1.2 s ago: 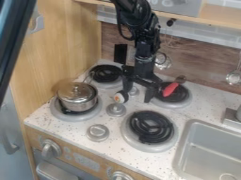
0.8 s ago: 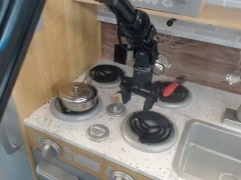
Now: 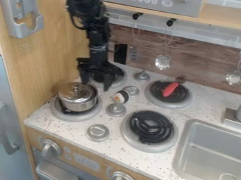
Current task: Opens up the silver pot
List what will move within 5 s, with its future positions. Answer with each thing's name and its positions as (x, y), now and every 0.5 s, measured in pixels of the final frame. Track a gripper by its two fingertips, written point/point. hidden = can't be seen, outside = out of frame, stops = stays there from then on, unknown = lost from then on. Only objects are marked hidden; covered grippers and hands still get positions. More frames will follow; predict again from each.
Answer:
silver pot lid: (75, 92) (75, 92) (76, 92) (76, 93) (76, 93) (85, 90) (108, 92) (131, 111) (142, 121) (145, 120) (145, 121)
black robot gripper: (85, 84)/(106, 91) (73, 79)/(94, 85) (73, 84)/(89, 89) (73, 90)/(85, 92) (73, 95)/(80, 96) (82, 92)/(89, 94) (104, 94)/(111, 96) (127, 111)/(134, 113) (138, 121)/(145, 123) (138, 118)/(149, 123) (131, 107)/(153, 119)

